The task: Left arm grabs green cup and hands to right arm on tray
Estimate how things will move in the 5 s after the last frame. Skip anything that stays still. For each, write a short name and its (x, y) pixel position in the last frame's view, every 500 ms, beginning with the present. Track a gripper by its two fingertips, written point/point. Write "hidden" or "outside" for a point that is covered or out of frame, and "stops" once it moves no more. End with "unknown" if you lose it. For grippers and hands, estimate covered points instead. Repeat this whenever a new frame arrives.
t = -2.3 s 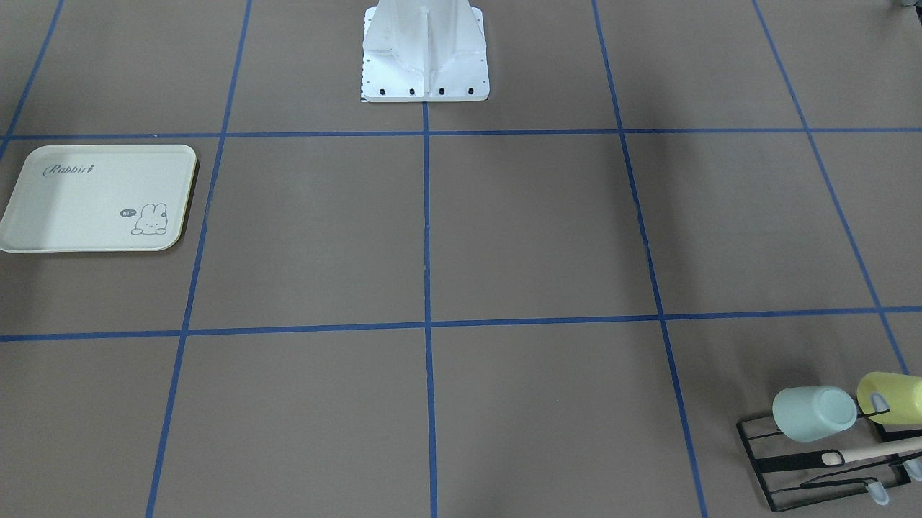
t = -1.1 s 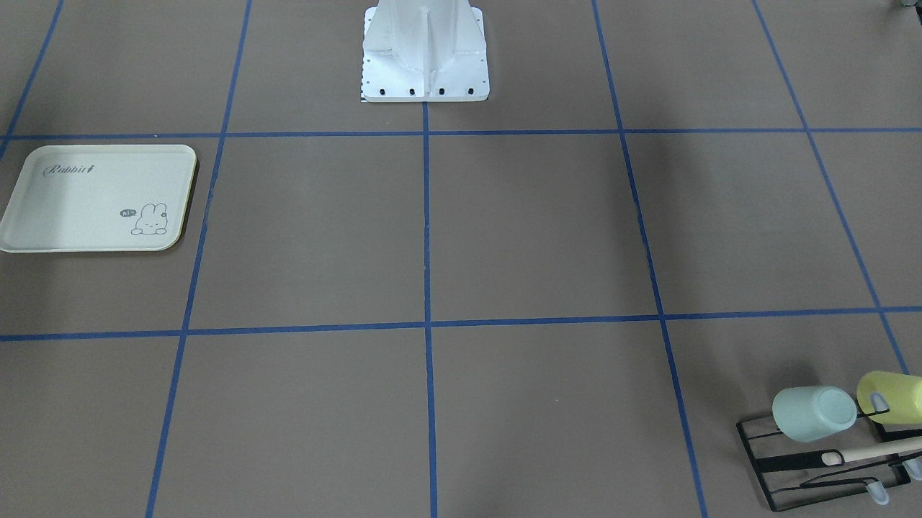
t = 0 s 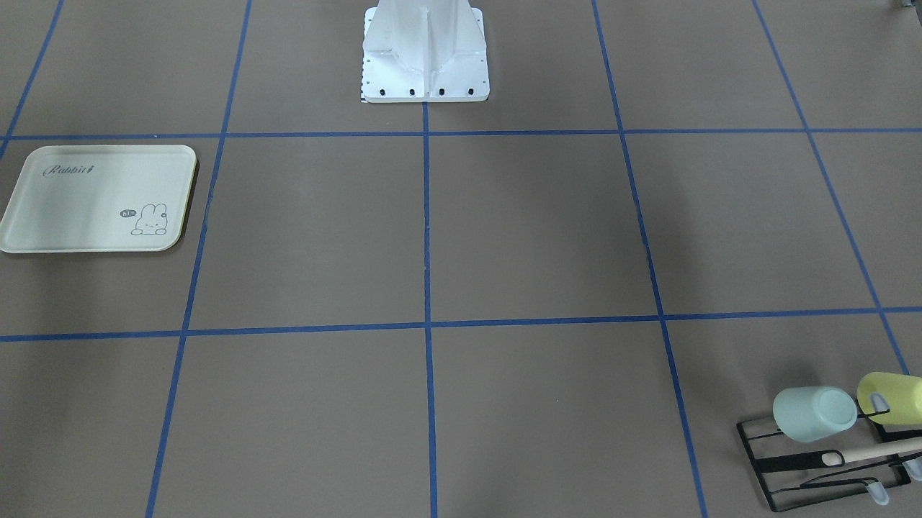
pale green cup: (814, 413) (814, 413) (814, 413) (814, 413) (814, 413) (814, 413) (813, 414) (820, 416) (829, 418) (850, 412) (872, 403)
robot's left gripper: outside (918, 385)/(852, 377) (866, 403)/(800, 401) (861, 403)/(796, 402) (860, 404)/(795, 402) (857, 405)/(796, 404) (852, 406)/(798, 404) (849, 408)/(804, 406) (866, 411)/(820, 410) (882, 402)/(837, 399) outside/(878, 386)

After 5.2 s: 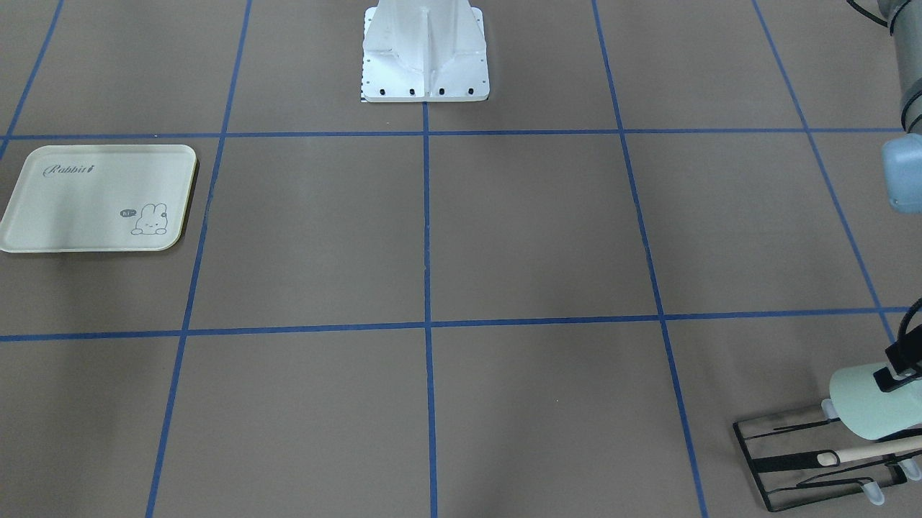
pale green cup: (880, 400) (831, 386) (761, 345) (688, 291) (616, 236) (557, 165) (506, 86) (478, 55) (457, 42) (436, 29) (427, 24)
robot's left gripper: outside/(884, 383) (881, 373)/(836, 372) (801, 332)/(760, 333) (724, 276)/(693, 275) (646, 226)/(625, 222) (579, 152)/(564, 141) (533, 79)/(517, 62) (495, 36)/(482, 13) (472, 30)/(460, 7) (463, 29)/(450, 8) (451, 22)/(437, 2)
robot's right gripper: outside outside (41, 293)/outside (99, 272)/(59, 282) (159, 228)/(130, 247) (208, 163)/(186, 202) (275, 84)/(269, 142) (301, 15)/(320, 82) outside/(365, 31) outside/(379, 21) outside/(384, 25)

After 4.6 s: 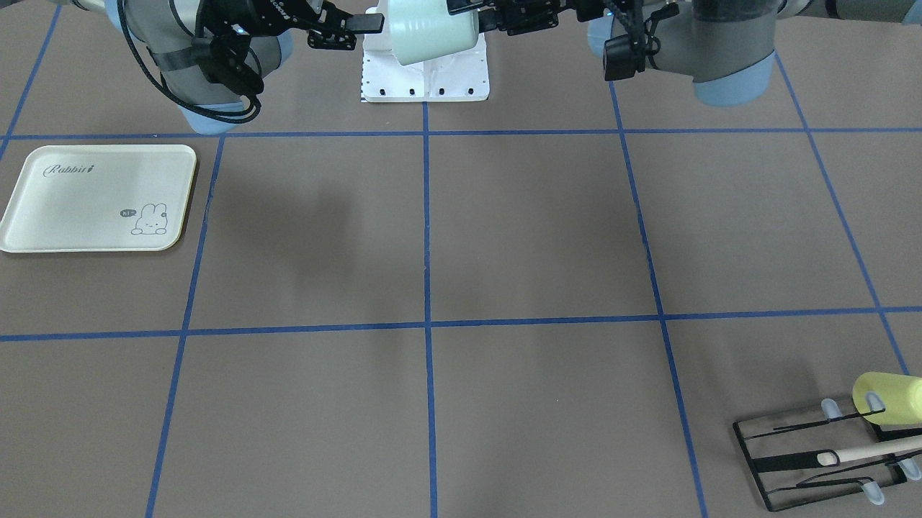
pale green cup: (431, 26) (426, 23) (421, 20) (419, 20) (419, 21) (420, 24) (424, 30) (410, 59) (397, 88) (348, 153) (291, 225)
robot's left gripper: (461, 28)/(447, 7) (449, 20)/outside (448, 17)/outside (448, 18)/outside (448, 20)/outside (447, 20)/(432, 0) (448, 20)/outside (458, 26)/outside (469, 35)/outside (521, 86)/(501, 49) (637, 164)/(608, 128)
robot's right gripper: outside/(381, 21) outside/(386, 28) outside/(393, 33) outside/(395, 26) outside/(394, 19) outside/(393, 23) (394, 13)/(395, 17) (392, 13)/(393, 16) (376, 63)/(376, 65) (348, 148)/(348, 150) (287, 219)/(286, 220)

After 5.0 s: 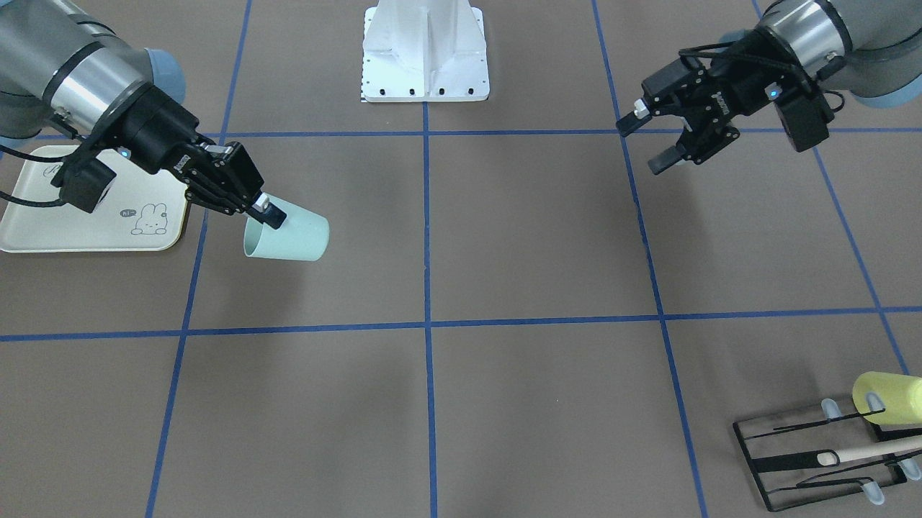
pale green cup: (285, 232) (202, 250) (119, 269) (36, 288) (25, 256) (38, 232) (48, 213) (49, 208) (51, 202) stops
robot's left gripper: (649, 170)/(620, 134) (801, 212)/(754, 184) outside/(863, 191) outside/(910, 169) outside stops
robot's right gripper: (281, 224)/(280, 225) (198, 263)/(196, 263) (109, 292)/(107, 293) (43, 283)/(40, 284) (35, 249)/(32, 249) (52, 225)/(50, 225) (68, 204)/(66, 204) (63, 196)/(60, 196) (62, 195)/(59, 195) (81, 194)/(46, 195) (80, 182)/(20, 188)

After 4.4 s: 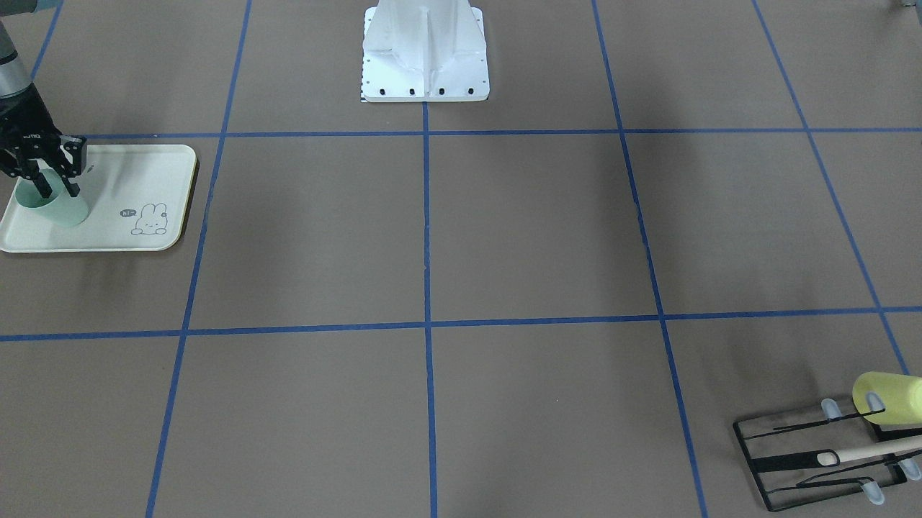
robot's right gripper: (76, 195)/(48, 196) (90, 182)/(32, 186) (28, 193)/outside outside outside outside outside outside outside outside outside

